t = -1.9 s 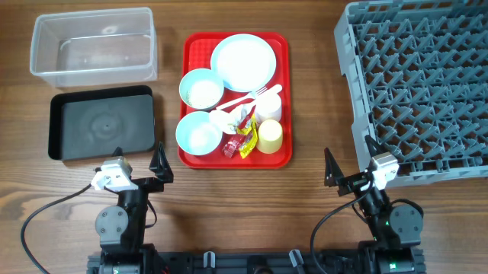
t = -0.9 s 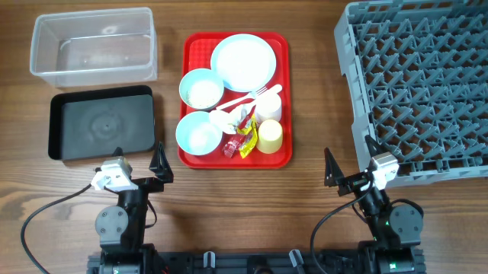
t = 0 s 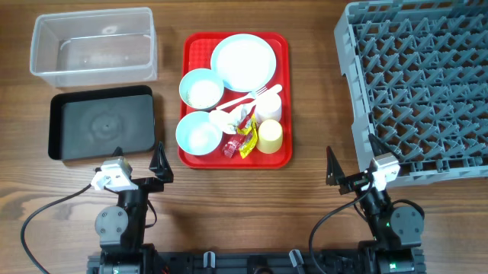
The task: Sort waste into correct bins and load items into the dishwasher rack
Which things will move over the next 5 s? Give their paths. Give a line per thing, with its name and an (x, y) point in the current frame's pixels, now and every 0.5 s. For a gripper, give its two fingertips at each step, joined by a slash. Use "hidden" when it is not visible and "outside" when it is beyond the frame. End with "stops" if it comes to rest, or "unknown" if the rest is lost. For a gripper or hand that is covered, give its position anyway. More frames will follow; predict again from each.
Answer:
yellow wrapper: (248, 138) (248, 138) (248, 138) (248, 138) (248, 138) (248, 138) (248, 138) (247, 139) (246, 142) (243, 152) (244, 152)
robot's left gripper: (121, 147)/(158, 142) (126, 146)/(165, 145) (123, 131)/(164, 131) (138, 126)/(175, 120) (157, 113)/(192, 110) (208, 109)/(243, 118) (219, 112)/(246, 124) (222, 110)/(245, 120) (229, 120)/(237, 123) (232, 121)/(234, 123) (229, 132)/(245, 141)
robot's right gripper: (328, 148)/(368, 135) (331, 146)/(374, 130) (337, 143)/(381, 125) (326, 112)/(366, 101) (319, 94)/(353, 98) (319, 96)/(353, 100) stops

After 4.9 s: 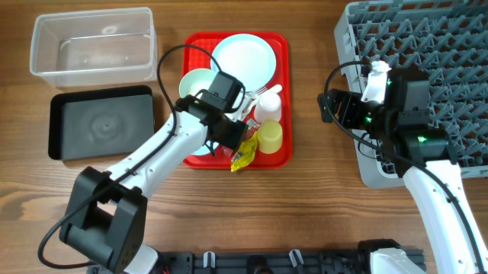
yellow wrapper: (244, 152) (247, 154) (248, 155) (248, 152) (250, 134) (241, 108) (193, 63) (132, 18) (118, 63) (117, 70) (117, 70)
robot's left gripper: (226, 130)/(243, 138) (238, 145)/(248, 151) (230, 152)/(245, 161) (239, 152)/(245, 155) (241, 149)/(241, 149) (244, 125)/(244, 125) (175, 74)/(175, 74) (119, 31)/(128, 29) (108, 43)/(147, 36) (192, 104)/(225, 111) (217, 119)/(248, 129)

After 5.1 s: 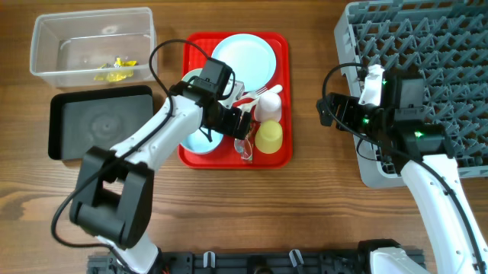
red wrapper: (245, 138) (245, 137) (245, 137) (245, 137) (245, 138) (244, 139) (244, 140) (244, 139) (245, 143) (185, 82) (130, 33)
robot's left gripper: (218, 120)/(248, 130) (224, 115)/(246, 122) (222, 128)/(236, 133) (220, 128)/(235, 133) (243, 138)/(258, 148) (234, 132)/(252, 143) (237, 132)/(250, 140) (240, 140)/(247, 144) (238, 148)/(238, 148) (226, 97)/(226, 97) (108, 27)/(110, 27)

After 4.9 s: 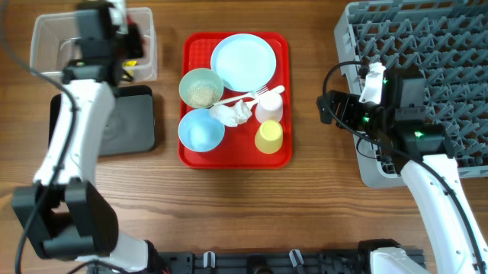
red wrapper: (130, 25) (130, 52) hidden (130, 49) (130, 49) (130, 49) (130, 49) (130, 49) (130, 49) (133, 48) (133, 47)
crumpled white napkin: (231, 113) (231, 113) (231, 113) (231, 113) (234, 114) (236, 114) (234, 101) (217, 65) (114, 25) (104, 47) hidden
robot's left gripper: (130, 33)/(131, 33) (94, 39)/(130, 30) (168, 62)/(193, 59) (217, 95)/(239, 102) (215, 102)/(236, 111) (224, 105)/(233, 108) (226, 110)/(226, 110) (199, 56)/(199, 56) (88, 22)/(95, 20) (90, 40)/(125, 28) (97, 59)/(135, 46)

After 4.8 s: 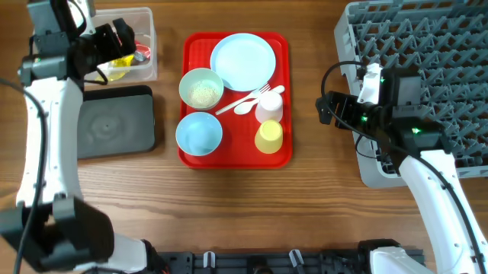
robot's left gripper: (96, 47)/(133, 35) (101, 81)/(138, 65) (114, 104)/(149, 86) (117, 101)/(152, 84) (114, 104)/(150, 87) (111, 105)/(147, 88) (110, 106)/(147, 89) (114, 103)/(151, 87) (127, 95)/(165, 82) (130, 99)/(167, 87) (130, 99)/(167, 87)
robot's right gripper: (317, 102)/(350, 109) (300, 105)/(333, 106) (273, 114)/(305, 108) (228, 136)/(256, 125) (197, 119)/(228, 108) (200, 108)/(230, 100) (198, 93)/(223, 91) (221, 79)/(243, 82) (233, 70)/(257, 73) (259, 86)/(288, 86) (259, 98)/(288, 96)

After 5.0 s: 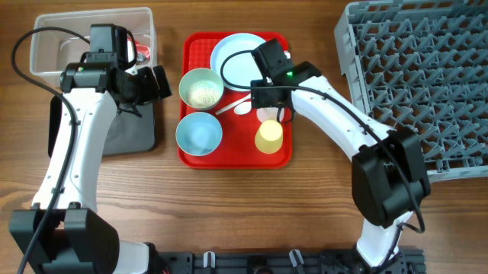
pale pink cup: (270, 108) (270, 109) (271, 110) (279, 111) (333, 122) (395, 135) (443, 151) (441, 149) (436, 148) (437, 150) (441, 148)
robot's right gripper: (259, 98)/(288, 96) (258, 102)/(287, 101) (262, 104)/(283, 103) (264, 100)/(287, 99) (311, 97)/(338, 99) (404, 118)/(433, 132) (448, 133)/(472, 155) (451, 127)/(470, 149) (442, 129)/(460, 150) (444, 132)/(462, 151) (450, 125)/(468, 145)

